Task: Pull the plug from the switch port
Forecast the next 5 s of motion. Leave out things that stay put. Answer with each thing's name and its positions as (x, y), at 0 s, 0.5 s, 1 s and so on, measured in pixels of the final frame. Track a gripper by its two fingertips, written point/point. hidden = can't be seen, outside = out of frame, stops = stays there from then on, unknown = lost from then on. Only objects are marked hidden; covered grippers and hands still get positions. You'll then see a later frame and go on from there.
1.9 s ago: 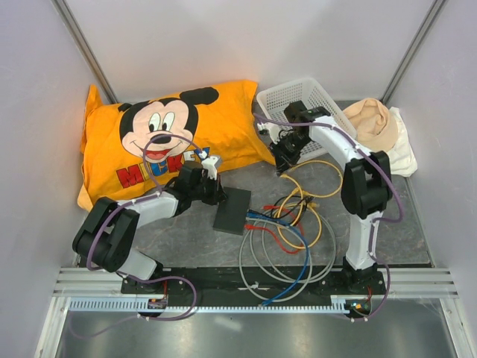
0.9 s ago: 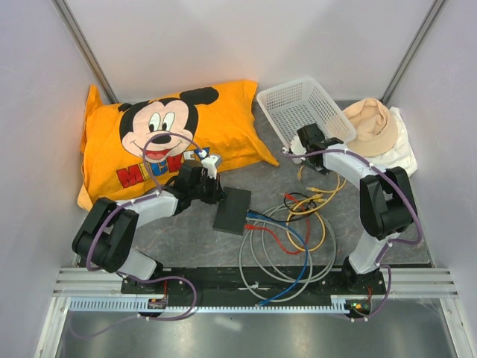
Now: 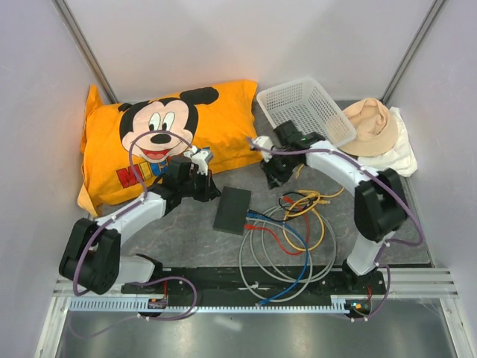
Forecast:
black network switch: (233, 210) (233, 210) (240, 197) (243, 191) stops
blue cable: (283, 255) (283, 255) (283, 251) (279, 246) stops
robot's left gripper: (221, 194)/(221, 194) (235, 232)/(235, 232) (227, 220)/(227, 220) (232, 198)/(232, 198) (244, 197)/(244, 197) stops
robot's right gripper: (270, 187)/(272, 184) (260, 196)/(261, 194) (258, 198)/(260, 197) (265, 192)/(272, 190) (259, 194)/(266, 194) (259, 194)/(263, 194) (259, 194)/(263, 194) (260, 194)/(263, 195) (259, 195)/(262, 196) (259, 196)/(259, 196) (264, 200)/(264, 200)

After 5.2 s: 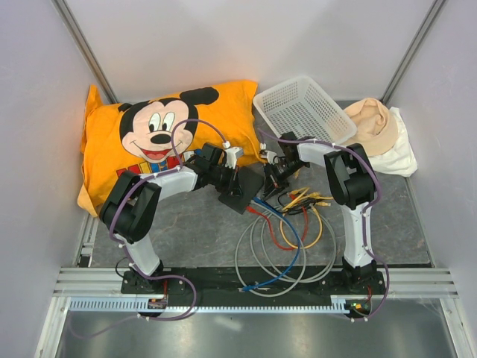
yellow cable: (317, 189) (317, 189) (317, 189) (317, 189) (323, 187) (333, 183) stops
yellow cable: (303, 219) (303, 220) (303, 220) (303, 220) (313, 217) (327, 211) stops
black cable: (291, 203) (295, 203) (297, 204) (297, 204) (307, 201) (324, 197) stops
robot's right gripper: (264, 200)/(264, 200) (292, 184)/(292, 184) (329, 179)/(336, 177) (289, 215)/(292, 197) (314, 217)/(314, 213) (324, 210)/(333, 193) (278, 188)/(286, 172) (257, 193)/(266, 191) (253, 194)/(259, 194) (254, 197)/(260, 197) (254, 199)/(258, 200)

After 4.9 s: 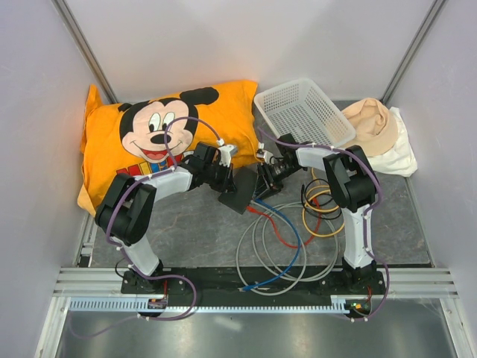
blue cable: (277, 245) (277, 245) (277, 245) (277, 248) (288, 232) (304, 203) (337, 197) (336, 201) stops
robot's left gripper: (236, 190)/(236, 190) (236, 189)/(236, 189) (237, 189)/(237, 189) (237, 189)/(237, 189) (238, 188)/(238, 188) (240, 186)/(240, 186) (241, 185)/(241, 185) (241, 185)/(241, 185) (237, 188)/(237, 188) (230, 199)/(230, 199) (231, 203)/(231, 203)
robot's right gripper: (254, 199)/(259, 200) (255, 199)/(258, 200) (256, 199)/(257, 200) (261, 201)/(262, 202) (273, 203)/(274, 203) (313, 152)/(313, 152) (367, 152)/(368, 152) (351, 148)/(366, 146) (275, 169)/(286, 162) (260, 199)/(267, 195) (258, 203)/(264, 202)

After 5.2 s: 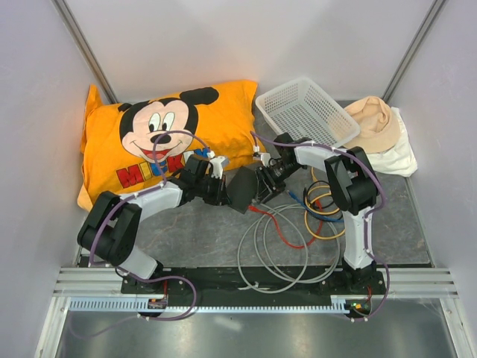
grey coiled cable: (288, 248) (288, 248) (288, 248) (288, 248) (287, 247) (287, 247) (288, 248) (292, 245) (304, 240) (312, 238) (305, 238)
robot's left gripper: (231, 203)/(231, 203) (230, 204)/(230, 204) (231, 207)/(231, 207) (232, 209)/(232, 209) (233, 207)/(233, 207) (236, 201)/(236, 201) (239, 196)/(239, 196) (239, 195)/(239, 195) stops
robot's right gripper: (257, 203)/(263, 202) (255, 201)/(260, 200) (256, 200)/(259, 200) (255, 199)/(258, 199) (255, 199)/(255, 199) (257, 197)/(257, 197) (261, 204)/(261, 204) (274, 197)/(274, 197) (335, 164)/(335, 164) (366, 160)/(378, 157) (299, 151)/(310, 145)

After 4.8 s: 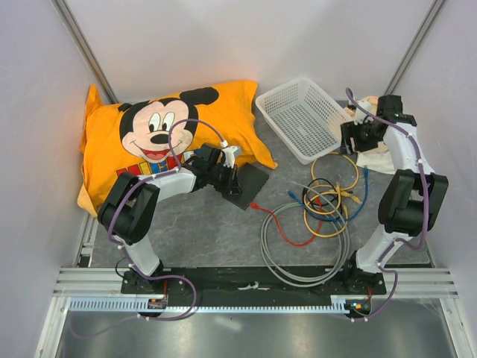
yellow cable: (327, 211) (327, 211) (327, 211) (327, 211) (327, 211) (327, 211) (327, 211) (327, 211) (327, 211) (338, 208) (349, 208)
black cable: (323, 198) (323, 198) (323, 198) (323, 198) (323, 198) (323, 198) (323, 198) (323, 198) (323, 198) (330, 197) (341, 198)
blue cable: (336, 201) (336, 201) (336, 201) (336, 201) (336, 201) (336, 201) (336, 201) (336, 201) (336, 201) (338, 202) (349, 204)
red cable: (291, 222) (291, 222) (291, 222) (291, 222) (291, 222) (291, 222) (291, 222) (292, 223) (303, 224) (329, 201) (322, 201)
robot's left gripper: (241, 192)/(241, 192) (241, 192)/(241, 192) (237, 190)/(237, 190) (237, 191)/(237, 191) (235, 195)/(235, 195) (235, 195)/(235, 195) (235, 195)/(235, 195) (237, 195)/(237, 195) (237, 194)/(237, 194) (238, 189)/(238, 189) (232, 180)/(242, 185)
robot's right gripper: (339, 153)/(353, 149) (259, 178)/(267, 174) (253, 196)/(259, 196) (254, 208)/(259, 209) (249, 206)/(254, 207) (249, 205)/(253, 206) (249, 203)/(252, 204) (250, 204)/(251, 204) (269, 206)/(270, 206) (335, 170)/(335, 170) (342, 156)/(364, 157)

